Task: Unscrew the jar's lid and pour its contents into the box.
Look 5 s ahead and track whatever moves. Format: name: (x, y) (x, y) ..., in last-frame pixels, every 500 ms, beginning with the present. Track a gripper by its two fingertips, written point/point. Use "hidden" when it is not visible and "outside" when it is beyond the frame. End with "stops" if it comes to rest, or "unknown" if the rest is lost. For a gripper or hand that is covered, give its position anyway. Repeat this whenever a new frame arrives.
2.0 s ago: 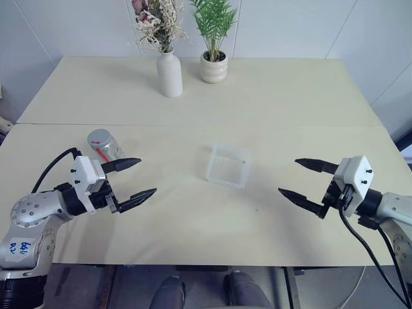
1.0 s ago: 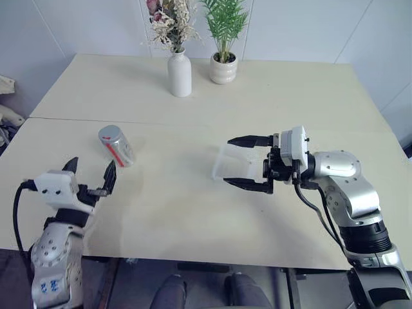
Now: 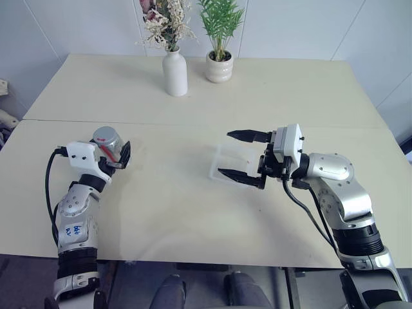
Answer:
silver jar with red stripe: (113, 149) (115, 149) (135, 146) (182, 174) (191, 168) (199, 160) (201, 158) (200, 158) (196, 162) (200, 169) (201, 176)
gray lid with red arrow: (105, 136) (106, 136) (124, 131) (180, 156) (190, 151) (198, 145) (200, 142) (200, 142) (200, 147) (199, 154) (196, 163)
clear plastic box: (232, 164) (232, 164) (231, 164) (227, 164) (226, 164) (226, 163) (224, 162) stops
left gripper: (97, 138)/(129, 140) (100, 139)/(125, 138) (129, 130)/(148, 137) (189, 154)/(197, 174) (198, 150)/(205, 171) (203, 143)/(210, 164) (205, 139)/(212, 161) (204, 140)/(212, 162) (204, 146)/(211, 168) (210, 156)/(217, 177) (214, 166)/(219, 187)
right gripper: (227, 134)/(218, 169) (227, 135)/(218, 170) (226, 129)/(214, 162) (202, 124)/(189, 158) (200, 128)/(184, 157) (202, 128)/(182, 152) (202, 127)/(183, 149) (197, 130)/(185, 149) (192, 135)/(187, 159) (187, 144)/(189, 167) (183, 153)/(189, 177)

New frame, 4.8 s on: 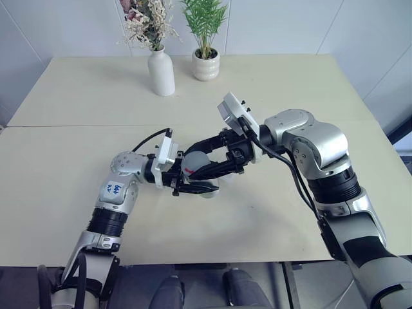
silver jar with red stripe: (202, 176) (201, 176) (197, 171) (190, 167) (188, 167) (188, 167) (186, 166) (184, 164) (183, 164) (186, 162) (189, 161)
gray lid with red arrow: (196, 164) (196, 162) (194, 157) (186, 152) (184, 151) (185, 151) (184, 149) (183, 147) (182, 146) (185, 145) (187, 144)
left gripper: (214, 167)/(220, 188) (213, 165)/(218, 187) (213, 160)/(215, 182) (207, 155)/(206, 177) (203, 155)/(204, 175) (204, 155)/(205, 175) (202, 154)/(204, 173) (200, 153)/(202, 171) (199, 152)/(202, 169) (201, 149)/(204, 168) (203, 148)/(207, 167)
right gripper: (183, 153)/(189, 177) (183, 152)/(189, 177) (180, 146)/(183, 179) (181, 136)/(180, 174) (179, 133)/(174, 168) (179, 131)/(172, 163) (195, 125)/(186, 155) (211, 120)/(201, 146) (219, 117)/(209, 142) (197, 122)/(190, 151) (180, 126)/(173, 156)

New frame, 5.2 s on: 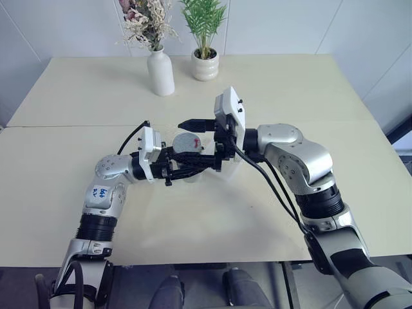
right gripper: (178, 126)/(170, 156) (179, 124)/(171, 155) (185, 123)/(178, 154) (200, 115)/(191, 143) (203, 111)/(196, 140) (183, 123)/(177, 154) (176, 127)/(169, 158) (185, 124)/(179, 154) (200, 115)/(192, 144) (211, 115)/(203, 141) (193, 121)/(186, 151)

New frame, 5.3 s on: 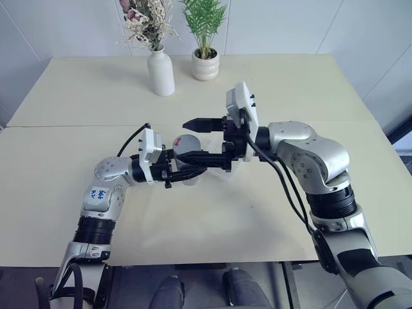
silver jar with red stripe: (189, 162) (189, 162) (189, 162) (189, 162) (189, 162) (189, 162) (188, 162) (187, 163) (185, 164) (183, 161) (180, 155)
gray lid with red arrow: (187, 145) (187, 145) (187, 145) (187, 145) (187, 145) (187, 145) (193, 143) (224, 129) (256, 115) (290, 149) (305, 166)
left gripper: (203, 150)/(208, 168) (203, 150)/(208, 168) (203, 150)/(208, 168) (203, 150)/(208, 168) (203, 150)/(208, 168) (203, 150)/(208, 168) (203, 151)/(207, 169) (201, 152)/(206, 170) (200, 153)/(205, 171) (197, 149)/(203, 167) (193, 144)/(199, 160)
right gripper: (182, 126)/(176, 156) (182, 128)/(175, 158) (183, 127)/(177, 158) (187, 126)/(181, 156) (189, 128)/(183, 158) (187, 128)/(182, 157) (190, 125)/(184, 152) (221, 115)/(213, 136) (252, 104)/(242, 120) (290, 140)/(275, 151) (301, 146)/(284, 160)

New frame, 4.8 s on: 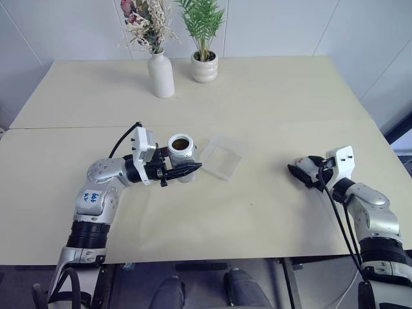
silver jar with red stripe: (183, 158) (176, 150) (174, 121) (192, 98) (218, 86) (232, 76) (201, 70) (138, 108) (89, 144) (79, 156) (75, 157)
clear plastic box: (223, 158) (223, 158) (231, 158) (234, 158) (235, 156) (236, 155) (236, 155) (228, 152) stops
small brown pellet: hidden hidden hidden hidden hidden (237, 162) (235, 160) (228, 158) stops
left gripper: (196, 147)/(202, 164) (187, 140)/(195, 154) (180, 113)/(191, 126) (199, 91)/(211, 102) (230, 79)/(239, 88) (246, 67)/(255, 75) (204, 57)/(217, 69) (131, 101)/(152, 105) (78, 134)/(103, 134) (69, 146)/(97, 145) (52, 136)/(89, 138)
right gripper: (305, 156)/(287, 165) (295, 130)/(280, 153) (269, 142)/(261, 169) (267, 143)/(258, 168) (269, 139)/(257, 161) (270, 135)/(255, 156) (269, 135)/(255, 155) (257, 141)/(248, 167) (243, 142)/(238, 175) (237, 134)/(230, 169) (238, 135)/(231, 169)

